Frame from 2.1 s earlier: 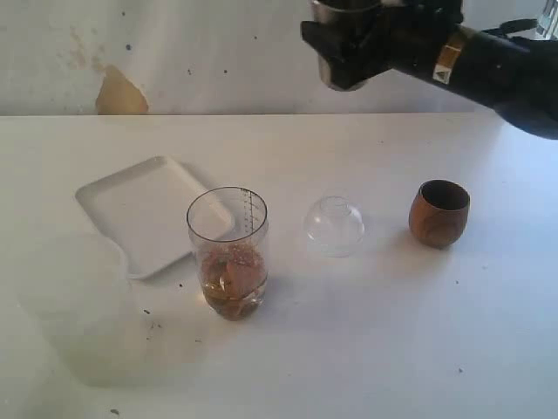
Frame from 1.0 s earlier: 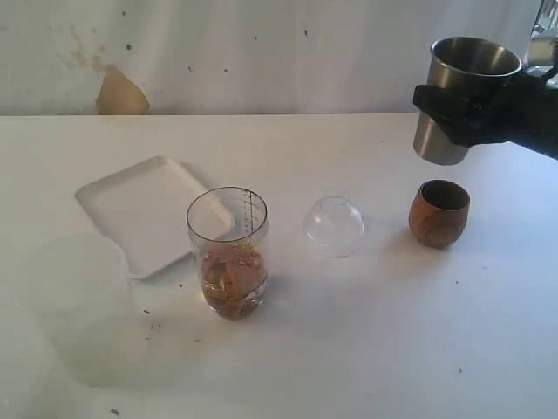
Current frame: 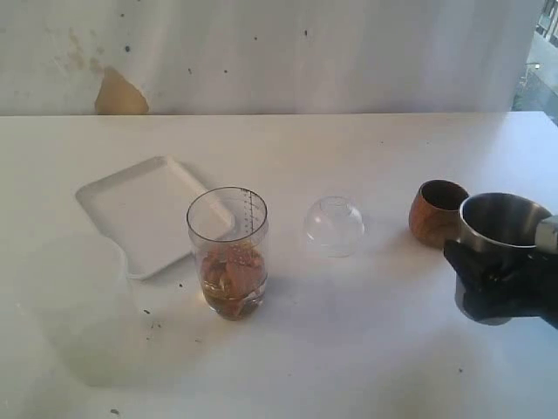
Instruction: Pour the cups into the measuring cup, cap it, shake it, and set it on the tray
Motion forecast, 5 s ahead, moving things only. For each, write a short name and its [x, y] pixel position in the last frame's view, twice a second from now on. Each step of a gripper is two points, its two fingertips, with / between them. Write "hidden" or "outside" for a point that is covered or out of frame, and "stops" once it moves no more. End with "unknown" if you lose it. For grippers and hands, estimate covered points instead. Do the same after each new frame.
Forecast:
steel cup: [497, 258] [464, 238] [413, 262] [387, 260] [388, 259] [388, 259] [388, 259] [392, 258] [396, 257] [396, 252] [396, 246]
robot's right gripper: [447, 243]/[503, 226] [425, 228]/[473, 205] [366, 271]/[392, 234] [348, 270]/[372, 232] [348, 268]/[372, 234] [349, 269]/[373, 235] [354, 275]/[379, 239] [365, 307]/[389, 263] [381, 295]/[405, 247] [404, 290]/[429, 239] [423, 242]/[456, 186]

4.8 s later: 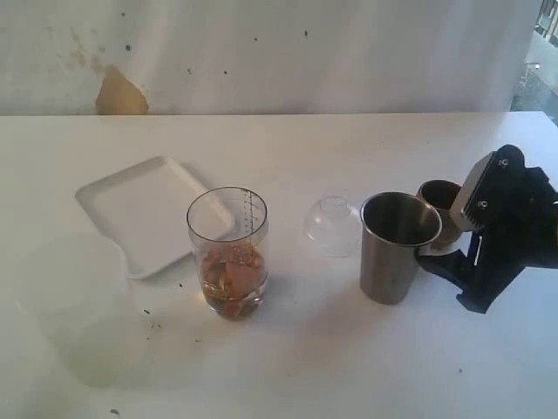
robot's right gripper: [419, 261]/[449, 207] [432, 202]/[476, 145] [399, 34]/[443, 43] [324, 8]/outside outside/[427, 1] outside outside [342, 25]/[402, 22] [308, 147]/[360, 144] [306, 194]/[354, 185] [308, 203]/[355, 193]

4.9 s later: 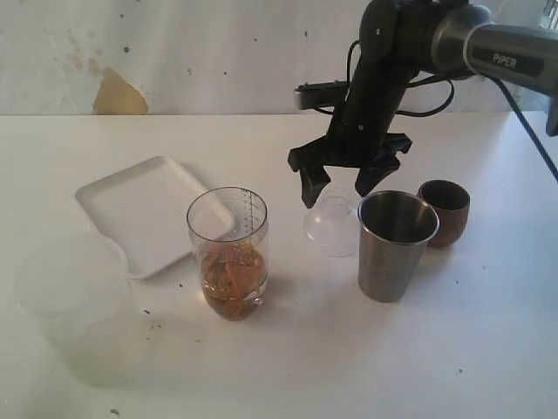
clear domed lid: [334, 224] [331, 224] [329, 224] [326, 213] [323, 201] [323, 200] [323, 199] [325, 184] [322, 132] [261, 125] [252, 149]
robot's right gripper: [307, 201]/[355, 191] [311, 206]/[350, 197] [319, 217]/[348, 209] [329, 171]/[330, 171] [298, 172]/[343, 163] [300, 177]/[340, 169] [307, 181]/[334, 175] [311, 165]/[338, 159] [316, 105]/[347, 100] [228, 105]/[265, 101] [205, 142]/[247, 137]

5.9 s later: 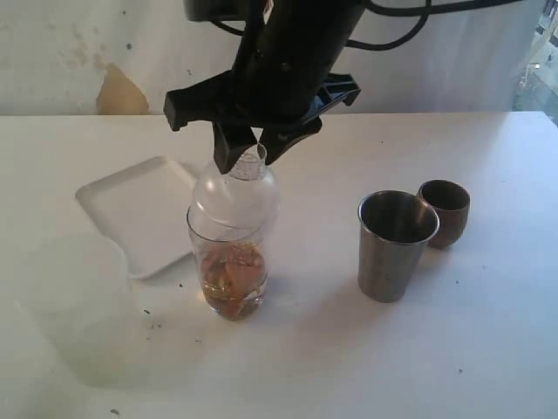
clear domed lid: [235, 194] [230, 199] [229, 201] [229, 201] [229, 200] [229, 200] [229, 200] [227, 205] stops
robot's right gripper: [220, 163]/[261, 155] [214, 165]/[253, 158] [213, 172]/[252, 164] [203, 172]/[259, 161] [224, 134]/[224, 134] [207, 164]/[207, 164] [225, 151]/[225, 151] [210, 168]/[210, 168] [208, 165]/[208, 165] [221, 172]/[221, 172] [217, 167]/[217, 167]

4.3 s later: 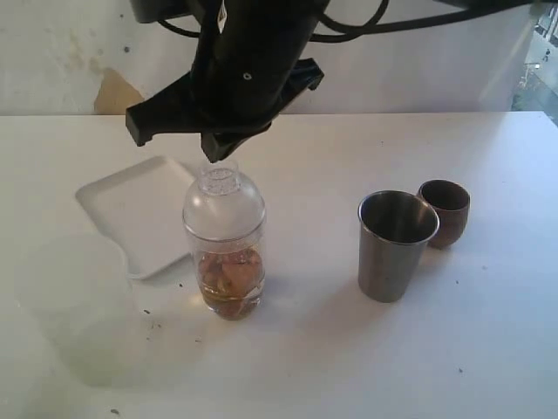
robot's right gripper: [212, 152]/[212, 152] [220, 169]/[220, 168] [215, 164]/[215, 164] [224, 154]/[224, 154] [222, 104]/[222, 104] [226, 44]/[226, 44] [230, 92]/[236, 89] [170, 180]/[262, 131] [171, 241]/[253, 171] [209, 270]/[282, 204] [206, 275]/[277, 219]

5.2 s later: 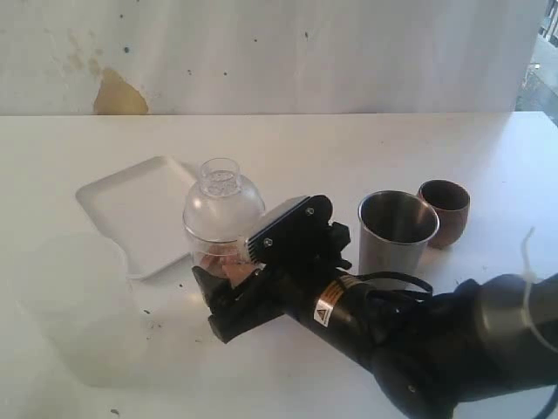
clear domed lid: [224, 205] [222, 204] [227, 198] [228, 197] [222, 171] [180, 81] [213, 39] [208, 54] [226, 56] [211, 66] [201, 72]
clear measuring cup: [228, 254] [227, 254] [231, 248] [232, 247] [229, 230] [197, 162] [217, 133] [214, 145] [227, 148] [215, 157] [208, 163]
robot's right gripper: [199, 274]/[269, 223] [177, 265]/[245, 219] [191, 253]/[261, 216] [191, 252]/[261, 217] [197, 246]/[257, 220] [157, 172]/[231, 135] [139, 142]/[222, 108] [139, 156]/[221, 121] [159, 147]/[241, 119] [172, 173]/[253, 142] [182, 172]/[259, 127]

